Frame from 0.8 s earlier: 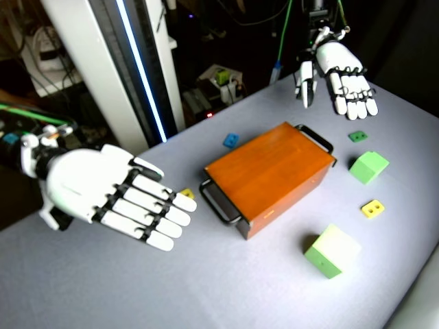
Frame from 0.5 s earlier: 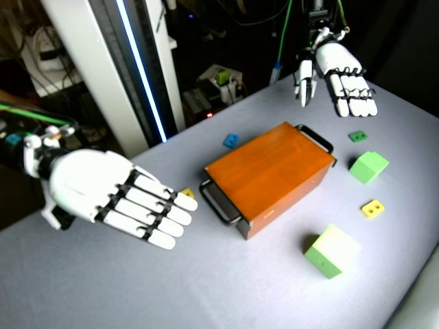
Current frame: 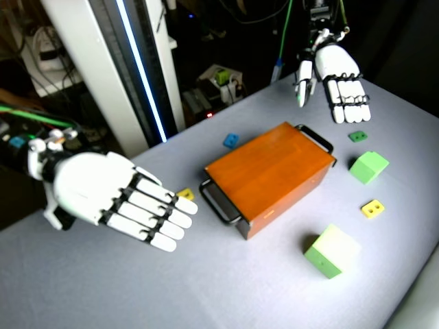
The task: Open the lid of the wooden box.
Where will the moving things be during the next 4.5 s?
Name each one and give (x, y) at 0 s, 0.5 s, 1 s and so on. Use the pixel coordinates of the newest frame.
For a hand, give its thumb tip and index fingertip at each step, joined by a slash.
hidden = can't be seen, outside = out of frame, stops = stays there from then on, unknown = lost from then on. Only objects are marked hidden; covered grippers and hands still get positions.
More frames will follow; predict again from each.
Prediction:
wooden box with hinged lid: (269, 177) (269, 177) (269, 177) (269, 177) (269, 177) (271, 174) (275, 173) (283, 177) (288, 182) (299, 215)
left robot hand: (160, 185)/(195, 210) (163, 190)/(198, 215) (169, 193)/(205, 217) (176, 192)/(212, 216) (182, 190)/(216, 216) (184, 183)/(220, 209) (186, 179)/(223, 204) (192, 183)/(228, 209) (195, 202)/(237, 228) (198, 218)/(240, 248)
right robot hand: (301, 106)/(339, 121) (296, 112)/(329, 133) (291, 117)/(321, 138) (287, 119)/(317, 138) (285, 120)/(314, 137) (284, 118)/(314, 129) (288, 113)/(320, 120) (302, 112)/(339, 116) (314, 122)/(359, 129) (320, 132)/(365, 144)

